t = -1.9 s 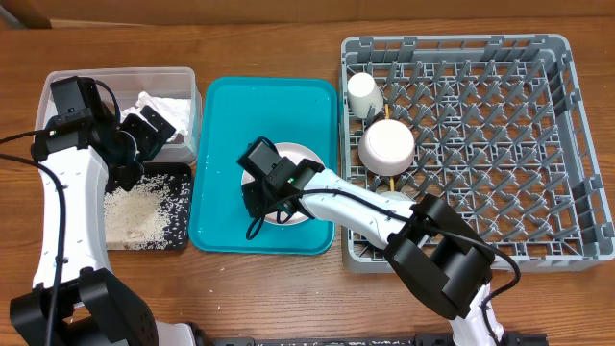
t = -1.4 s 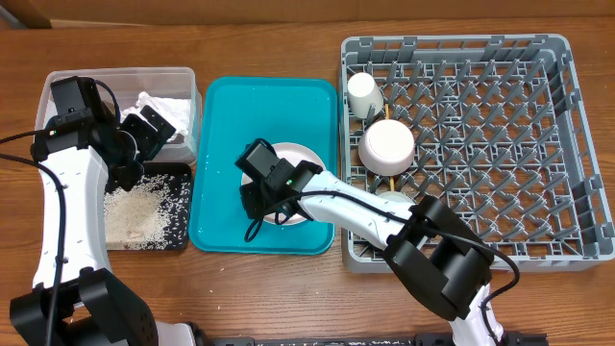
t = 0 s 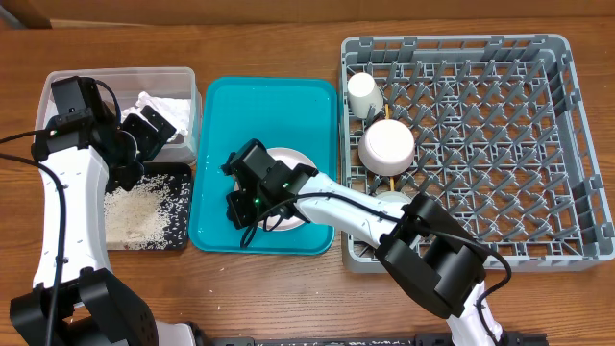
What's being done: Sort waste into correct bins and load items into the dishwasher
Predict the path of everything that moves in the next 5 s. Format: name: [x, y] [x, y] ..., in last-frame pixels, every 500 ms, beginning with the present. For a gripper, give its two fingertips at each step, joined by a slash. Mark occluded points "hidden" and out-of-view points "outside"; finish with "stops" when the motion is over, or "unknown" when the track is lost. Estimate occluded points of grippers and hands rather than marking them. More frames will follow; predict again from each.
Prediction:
pale pink plate: [278, 189] [273, 194] [268, 198] [264, 202] [264, 202] [264, 202] [264, 202] [264, 202] [263, 205] [302, 135] [401, 85]
robot's right gripper: [229, 217]/[229, 217] [258, 196]/[258, 196] [243, 218]/[246, 217] [251, 205]/[257, 202] [300, 168]/[313, 164] [303, 178]/[316, 174] [300, 189]/[310, 185] [301, 194]/[309, 191] [303, 192]/[303, 192] [321, 126]/[321, 126] [472, 72]/[472, 72]

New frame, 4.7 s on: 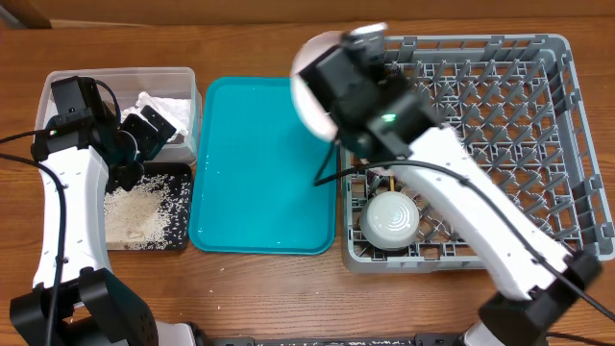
pale pink plate: [329, 86] [450, 85] [455, 109] [456, 127] [449, 125] [451, 123] stops
robot's right gripper: [389, 84]/[390, 84] [506, 78]/[506, 78] [512, 120]/[512, 120] [489, 122]/[489, 122] [458, 126]/[464, 125] [436, 131]/[468, 128] [386, 122]/[439, 120] [356, 134]/[406, 134] [356, 134]/[406, 135] [362, 128]/[414, 129] [399, 101]/[457, 100]

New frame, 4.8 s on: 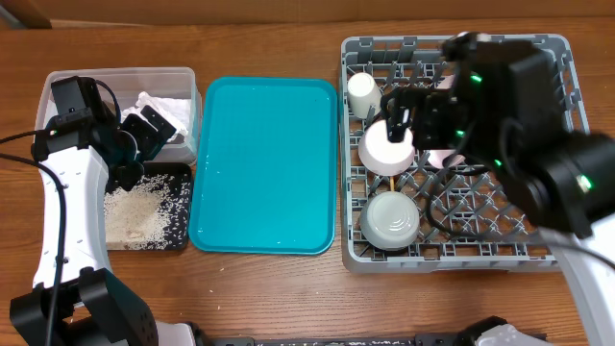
robot's left gripper: [146, 168]/[174, 130] [146, 168]/[174, 130] [146, 168]/[174, 130] [146, 168]/[174, 130] [146, 168]/[174, 130] [146, 168]/[174, 130] [146, 168]/[174, 130] [146, 168]/[174, 130] [139, 157]/[169, 119] [182, 146]/[225, 121] [183, 189]/[230, 174]
robot's right gripper: [386, 104]/[443, 104] [440, 133]/[494, 132] [457, 187]/[505, 175] [456, 192]/[501, 179] [436, 194]/[478, 191] [430, 198]/[475, 194] stops

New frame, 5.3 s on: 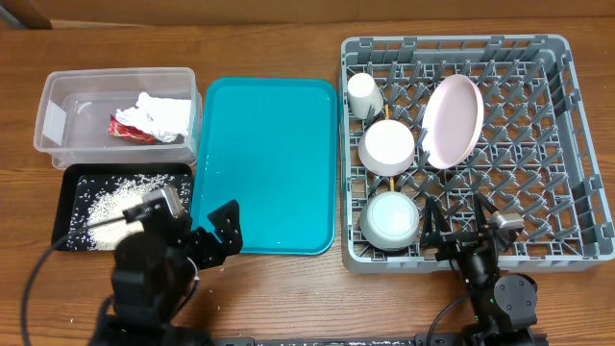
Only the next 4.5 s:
robot's left gripper: [191, 217]/[234, 203] [186, 193]/[224, 192] [166, 207]/[213, 200] [166, 204]/[218, 203] stops

